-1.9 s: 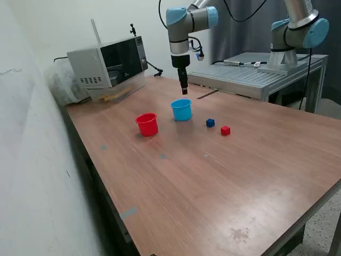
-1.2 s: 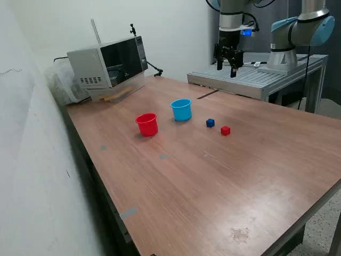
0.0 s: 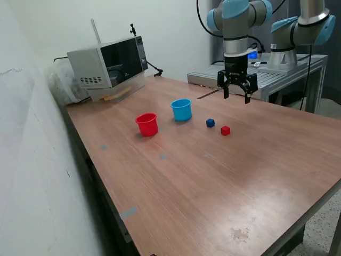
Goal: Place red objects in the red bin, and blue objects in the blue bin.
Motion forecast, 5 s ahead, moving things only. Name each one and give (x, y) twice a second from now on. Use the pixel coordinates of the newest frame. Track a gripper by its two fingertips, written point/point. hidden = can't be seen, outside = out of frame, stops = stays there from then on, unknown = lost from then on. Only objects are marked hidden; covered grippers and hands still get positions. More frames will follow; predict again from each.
gripper: (227, 97)/(246, 102) (231, 113)/(251, 119) (227, 118)/(246, 124) (223, 120)/(241, 127) (222, 123)/(239, 130) (221, 125)/(238, 132) (220, 126)/(238, 133) (219, 127)/(236, 134) (218, 128)/(235, 135) (217, 128)/(234, 135) (225, 134)/(225, 134)

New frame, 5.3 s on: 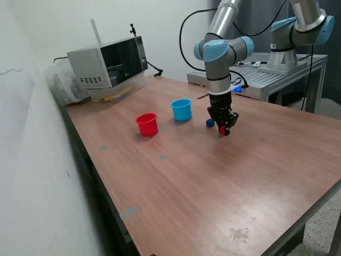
red cube: (224, 131) (213, 118) (196, 106) (161, 102) (146, 105) (145, 109) (145, 110) hidden hidden hidden hidden
gripper: (225, 133)/(225, 133) (221, 124)/(221, 124) (197, 108)/(197, 108) (159, 105)/(159, 105) (145, 107)/(145, 107) (144, 111)/(144, 111) (144, 109)/(146, 114) (147, 104)/(152, 114) (160, 76)/(167, 84) (187, 72)/(197, 79) (200, 93)/(214, 100)

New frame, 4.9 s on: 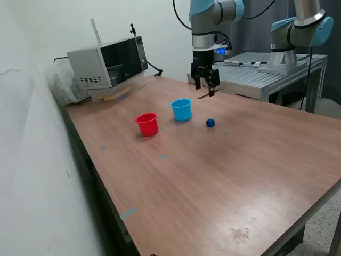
gripper: (199, 90)/(211, 96) (204, 101)/(219, 107) (204, 105)/(220, 110) (208, 111)/(225, 115) (212, 115)/(230, 118) (209, 115)/(227, 119) (207, 116)/(224, 120) (205, 118)/(222, 122) (204, 120)/(220, 124) stops

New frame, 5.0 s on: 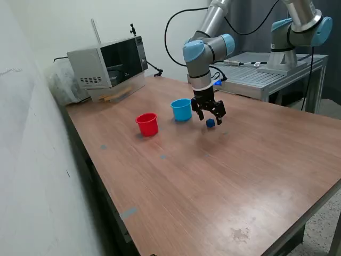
blue cube: (210, 123) (211, 123) (211, 123) (207, 113) (197, 101) (187, 95) (184, 94) (182, 107) stops
gripper: (203, 120)/(219, 124) (212, 124)/(212, 124) (212, 124)/(212, 124) (208, 115)/(208, 115) (194, 100)/(194, 100) (184, 94)/(184, 94) (184, 95)/(184, 95) (182, 93)/(188, 96) (180, 85)/(191, 90) (210, 42)/(225, 44) (249, 14)/(268, 12)

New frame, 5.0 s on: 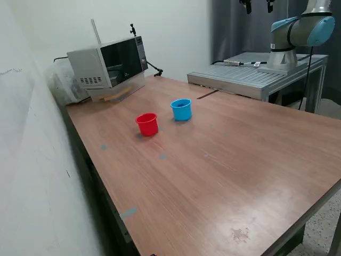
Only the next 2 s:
gripper: (249, 14)/(268, 12) (257, 9)/(278, 7) stops

